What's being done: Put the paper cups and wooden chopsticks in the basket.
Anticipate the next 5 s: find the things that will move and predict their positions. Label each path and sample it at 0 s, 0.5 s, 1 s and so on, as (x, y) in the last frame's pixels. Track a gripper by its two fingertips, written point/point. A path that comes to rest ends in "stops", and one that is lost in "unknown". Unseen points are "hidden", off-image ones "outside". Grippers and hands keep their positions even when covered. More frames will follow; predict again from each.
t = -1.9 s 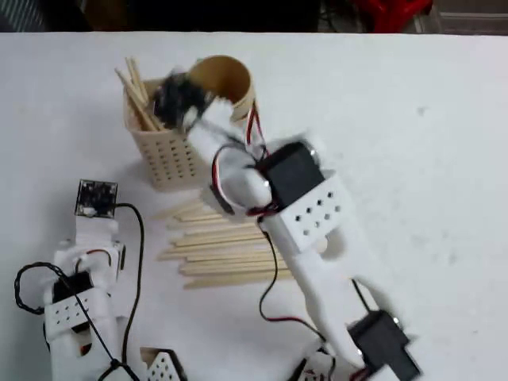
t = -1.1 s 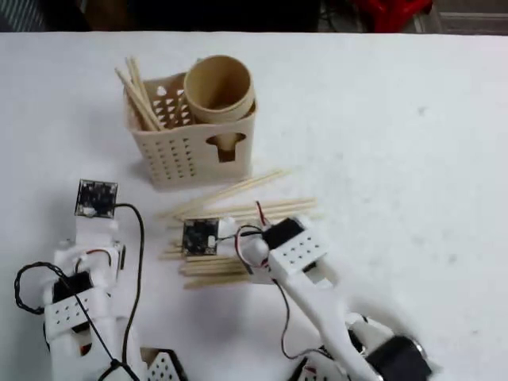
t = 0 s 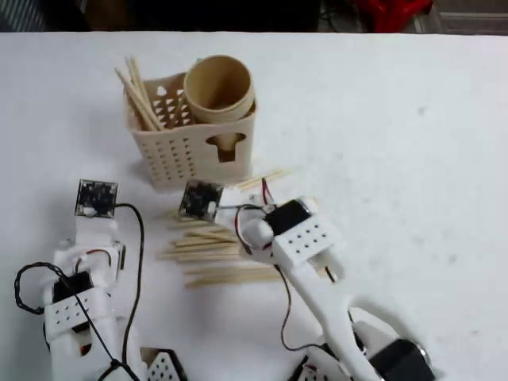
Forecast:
wooden chopstick 1: (256, 244) (172, 106) (128, 49) (132, 71) (144, 107) stops
right gripper: (245, 247)/(248, 240) (172, 119)/(180, 114) (120, 48)/(129, 44) (126, 58)/(139, 52) (146, 86)/(164, 76) (194, 174)/(205, 159) (235, 248)/(240, 229) (241, 253)/(245, 237) (240, 244)/(244, 235) (244, 249)/(247, 237) (244, 275)/(248, 255)

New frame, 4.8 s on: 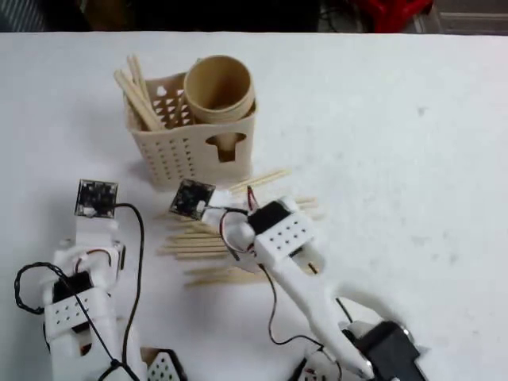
wooden chopstick 2: (260, 278) (260, 278) (260, 278) (259, 277) (241, 249) (178, 132) (132, 55) (121, 49) (121, 56) hidden (148, 106)
right gripper: (245, 260)/(249, 240) (243, 297)/(245, 277) (242, 289)/(244, 273) (241, 281)/(243, 269) (228, 250)/(232, 244) (171, 138)/(179, 133) (123, 54)/(133, 50) (103, 36)/(112, 32) (107, 48)/(121, 41) (140, 104)/(158, 90) (213, 224)/(220, 204)

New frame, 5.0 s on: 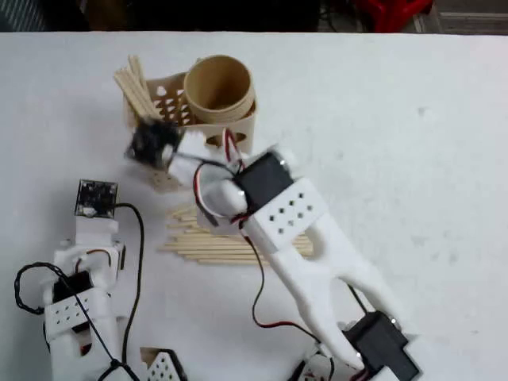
wooden chopstick 3: (260, 245) (259, 243) (257, 240) (252, 235) (228, 207) (170, 109) (126, 38) (134, 77) (143, 116) (146, 132) (146, 132)
right gripper: (213, 224)/(220, 204) (229, 234)/(234, 218) (242, 242)/(245, 229) (240, 234)/(243, 227) (215, 201)/(220, 195) (155, 95)/(162, 90) (114, 23)/(124, 18) (153, 92)/(163, 81) (192, 161)/(202, 145) (219, 212)/(226, 194) (238, 251)/(241, 233)

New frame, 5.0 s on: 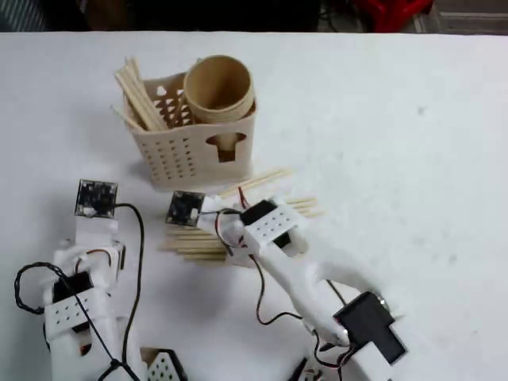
wooden chopstick 4: (242, 237) (241, 238) (241, 239) (213, 158) (185, 77) (164, 43) (153, 78) (144, 106) stops
right gripper: (238, 251)/(241, 233) (239, 244)/(241, 236) (240, 243)/(243, 237) (208, 157)/(213, 152) (175, 72)/(183, 68) (154, 34)/(166, 29) (152, 66)/(167, 59) (158, 106)/(175, 96) (199, 175)/(210, 161) (241, 245)/(245, 227) (247, 249)/(250, 239)

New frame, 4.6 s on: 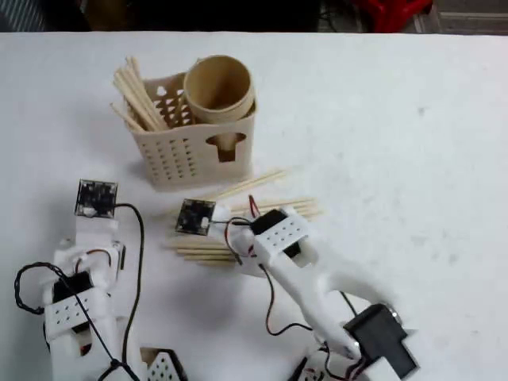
wooden chopstick 5: (237, 248) (240, 240) (240, 238) (192, 142) (127, 69) (102, 47) (114, 71) (134, 101) (154, 132) stops
wooden chopstick 6: (249, 252) (249, 243) (249, 243) (249, 243) (249, 243) (249, 243) (249, 243) (249, 243) (249, 243) (249, 238) (250, 232)
wooden chopstick 7: (256, 257) (253, 247) (252, 249) stops
right gripper: (249, 259)/(252, 240) (247, 246)/(249, 239) (245, 246)/(247, 239) (190, 151)/(198, 146) (119, 70)/(129, 66) (91, 40)/(105, 34) (128, 89)/(141, 78) (188, 168)/(197, 153) (249, 246)/(252, 227) (247, 243)/(250, 227) (247, 236)/(250, 226)

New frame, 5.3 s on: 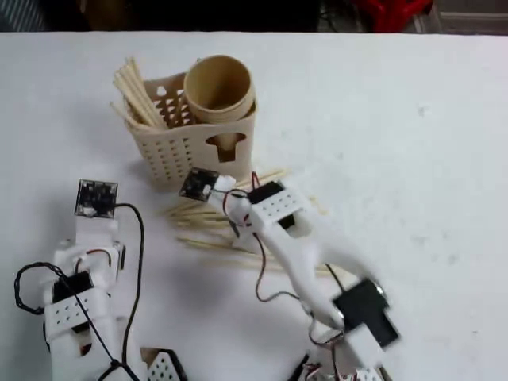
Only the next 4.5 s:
wooden chopstick 6: (251, 229) (197, 143) (144, 57) (139, 65) (146, 97) (148, 103) stops
wooden chopstick 7: (251, 252) (251, 252) (251, 252) (251, 252) (251, 252) (251, 252) (251, 252) (251, 252) (251, 246) (251, 241)
right gripper: (248, 232)/(251, 225) (189, 139)/(195, 133) (129, 46)/(138, 41) (134, 54)/(147, 47) (154, 87)/(171, 77) (192, 169)/(207, 155) (230, 246)/(239, 228) (244, 249)/(249, 231) (247, 247)/(249, 234) (246, 242)/(248, 234)

